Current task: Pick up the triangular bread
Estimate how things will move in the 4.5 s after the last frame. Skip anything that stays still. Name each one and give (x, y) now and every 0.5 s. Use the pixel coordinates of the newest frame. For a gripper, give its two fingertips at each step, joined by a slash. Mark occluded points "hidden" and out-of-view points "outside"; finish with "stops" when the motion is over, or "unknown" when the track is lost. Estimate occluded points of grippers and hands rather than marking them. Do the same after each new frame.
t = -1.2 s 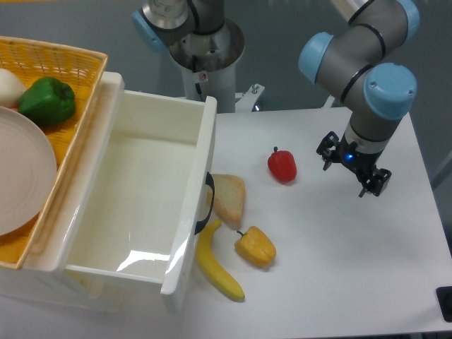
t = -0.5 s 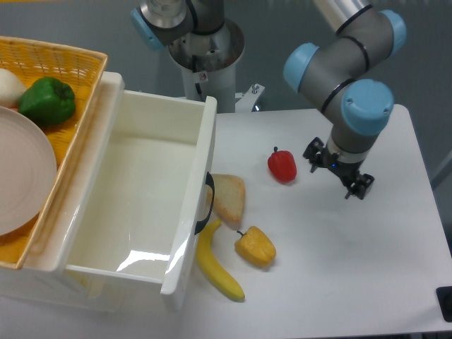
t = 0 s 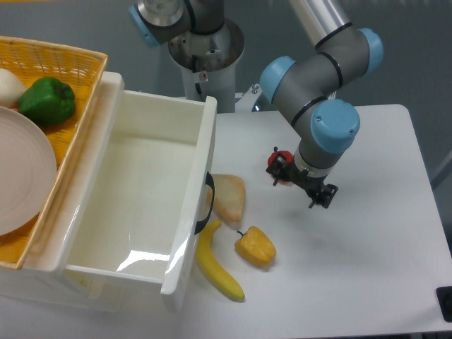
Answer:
triangular bread: (228, 198) (228, 198) (228, 198) (228, 198) (228, 197) (228, 196) (241, 203) (253, 210) (271, 213) (305, 204)
yellow bell pepper: (256, 247) (256, 247) (256, 247) (256, 247) (256, 247) (256, 247) (258, 250) (261, 254) stops
gripper: (309, 204)/(276, 183) (285, 204)/(254, 184) (271, 196)/(241, 177) (263, 198)/(234, 181) (256, 197)/(230, 183) (251, 196)/(231, 186) (242, 194)/(239, 193) (252, 200)/(252, 200) (281, 206)/(281, 206) (315, 197)/(315, 197)

